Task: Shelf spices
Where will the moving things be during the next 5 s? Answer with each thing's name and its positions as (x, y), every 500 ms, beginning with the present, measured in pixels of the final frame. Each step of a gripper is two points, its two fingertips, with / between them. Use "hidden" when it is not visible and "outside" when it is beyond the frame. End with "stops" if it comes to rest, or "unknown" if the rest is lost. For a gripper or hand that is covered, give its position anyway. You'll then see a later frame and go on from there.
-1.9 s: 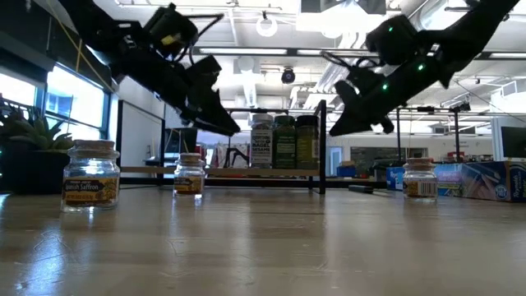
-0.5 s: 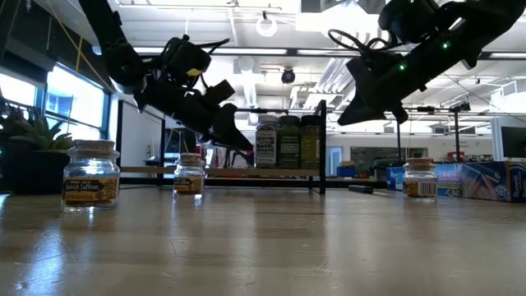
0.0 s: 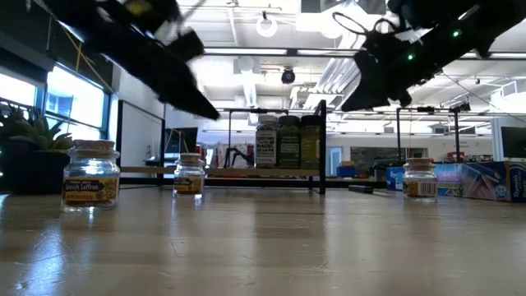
small glass saffron jar: (189, 176) (189, 176) (189, 176) (189, 176) (209, 138) (233, 128) (240, 140) (243, 154) stops
robot's left gripper: (222, 121)/(223, 121) (137, 158)/(133, 155) (180, 162)/(177, 162) (196, 169)/(193, 172) (209, 156)/(208, 156) (236, 112)/(241, 112) (246, 148)/(252, 148) (244, 154)/(250, 154) (243, 154)/(251, 154) (234, 129)/(242, 131) (182, 101)/(177, 98)
robot's right gripper: (341, 110)/(341, 110) (346, 87)/(346, 87) (345, 81)/(345, 81) stops

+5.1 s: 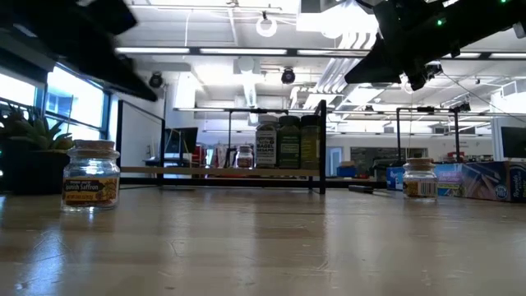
small glass saffron jar: (91, 176) (91, 176) (91, 176) (98, 174) (181, 128) (225, 136) (243, 154) stops
robot's left gripper: (164, 98)/(157, 93) (92, 155)/(45, 157) (103, 179)/(58, 175) (118, 169)/(94, 163) (186, 112)/(180, 106) (236, 126)/(238, 124) (248, 151)/(252, 151) (246, 151)/(250, 153) (247, 147)/(251, 151) (245, 114)/(250, 117) (240, 153)/(241, 155)

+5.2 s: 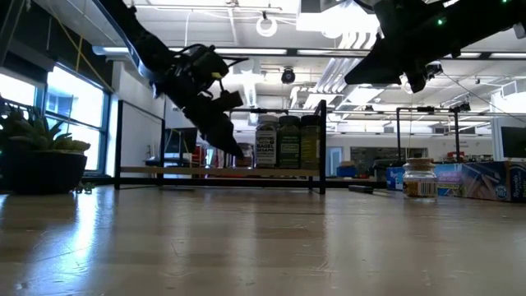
small glass saffron jar: (420, 180) (420, 180) (420, 180) (430, 182) (454, 187) (510, 189) hidden hidden (437, 126) (362, 141) (268, 160)
robot's left gripper: (242, 156)/(242, 157) (240, 152)/(240, 153) (206, 131)/(206, 131) (183, 142)/(182, 142) (186, 138)/(186, 138) (188, 135)/(188, 134) (190, 132)/(189, 131) (192, 129)/(192, 128) (196, 120)/(196, 119) (181, 92)/(180, 90) (153, 94)/(152, 93)
robot's right gripper: (345, 80)/(345, 80) (346, 75)/(346, 75) (406, 131)/(405, 131) (409, 158)/(415, 158) (396, 186)/(397, 184) (479, 119)/(450, 124) outside outside (505, 164)/(495, 162) (264, 137)/(270, 142) (159, 174)/(171, 177)

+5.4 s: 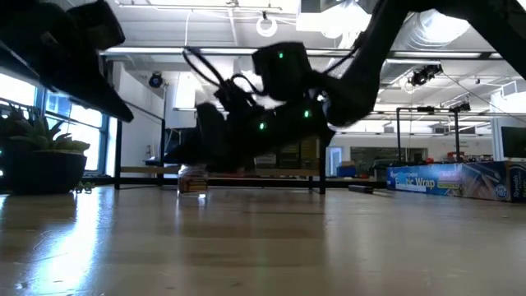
small glass saffron jar: (193, 175) (194, 175) (195, 175) (209, 146) (237, 139) (240, 152) stops
small glass saffron jar: hidden hidden hidden hidden hidden hidden hidden hidden hidden (523, 181) (385, 179)
robot's left gripper: (133, 114)/(131, 112) (155, 149)/(154, 144) (201, 166)/(207, 167) (218, 158)/(221, 156) (243, 136)/(248, 133) (245, 145)/(253, 143) (231, 141)/(236, 140) (238, 150)/(241, 150) (220, 122)/(221, 122) (202, 123)/(202, 123) (182, 128)/(181, 130)
robot's right gripper: (166, 158)/(183, 166) (213, 77)/(226, 87) (247, 37)/(260, 44) (292, 15)/(304, 20) outside/(333, 0) outside outside/(336, 1) outside/(336, 1) outside/(495, 74) outside (386, 167)/(380, 166)

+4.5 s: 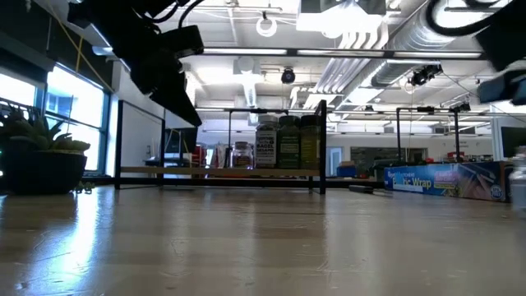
small glass saffron jar: (523, 181) (385, 179) (302, 178) (219, 176) (196, 175) (173, 175) (185, 160) (221, 150) (238, 152) (241, 153) (243, 154)
robot's left gripper: (202, 123)/(202, 123) (182, 128)/(181, 130) (170, 133)/(169, 134) (167, 130)/(166, 130) (129, 170)/(135, 177) (158, 170)/(167, 175) (170, 172)/(176, 174) (230, 132)/(236, 129) (237, 145)/(245, 144) (231, 122)/(237, 119) (234, 141)/(237, 140)
robot's right gripper: outside (386, 167)/(380, 166) (432, 204)/(429, 200) (279, 177)/(280, 176) (323, 166)/(323, 164) (331, 170)/(331, 168) (359, 152)/(359, 151) (355, 108)/(356, 107) stops

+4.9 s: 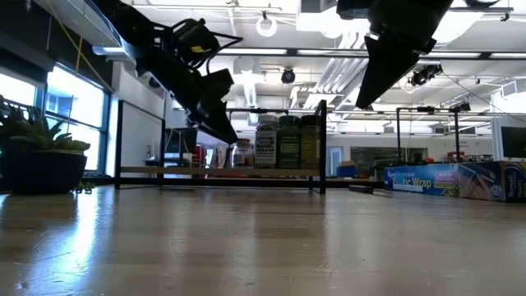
robot's left gripper: (233, 142)/(236, 141) (211, 113)/(212, 112) (137, 40)/(136, 37) (130, 50)/(130, 50) (138, 64)/(138, 63) stops
robot's right gripper: (359, 107)/(360, 107) (390, 59)/(390, 61) (410, 16)/(405, 25) (422, 3)/(415, 12) outside/(421, 3) (403, 33)/(399, 39) (401, 59)/(398, 65) (420, 99)/(415, 102) (424, 103)/(419, 106) (444, 45)/(437, 52) (442, 49)/(435, 55)

